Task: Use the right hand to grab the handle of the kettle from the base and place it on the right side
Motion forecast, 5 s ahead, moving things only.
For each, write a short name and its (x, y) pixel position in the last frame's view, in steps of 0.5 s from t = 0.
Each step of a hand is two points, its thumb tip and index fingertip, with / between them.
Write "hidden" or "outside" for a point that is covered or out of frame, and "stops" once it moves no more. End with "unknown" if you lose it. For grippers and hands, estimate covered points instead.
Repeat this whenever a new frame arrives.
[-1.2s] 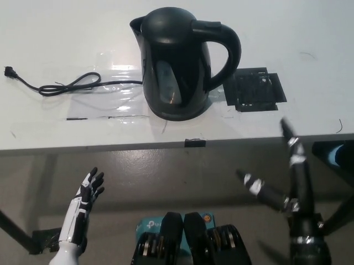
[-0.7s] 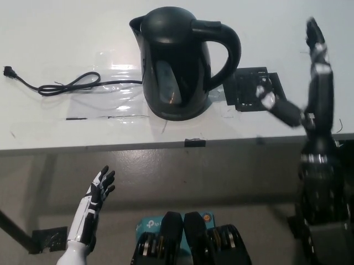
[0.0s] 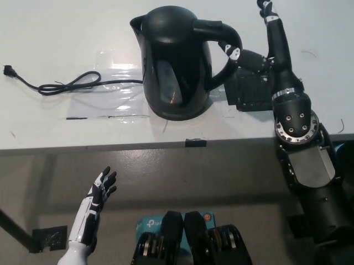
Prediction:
black electric kettle: (181, 62) (181, 62) (181, 62) (182, 61) (184, 58) (195, 41) (236, 13) (266, 28) (266, 48) (262, 53) (261, 53)
right hand: (220, 43)/(261, 0) (217, 53)/(251, 1) (213, 52)/(245, 1) (216, 45)/(234, 8) (225, 37)/(223, 15) (234, 21)/(234, 5) (279, 0)/(279, 0) (307, 11)/(311, 1) (306, 32)/(321, 6) (293, 63)/(323, 25) (285, 92)/(326, 45)

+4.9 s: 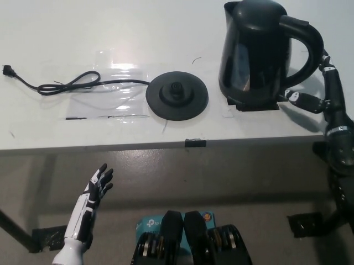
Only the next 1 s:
right hand: (281, 93)/(320, 46) (300, 89)/(353, 40) (252, 178)/(300, 118)

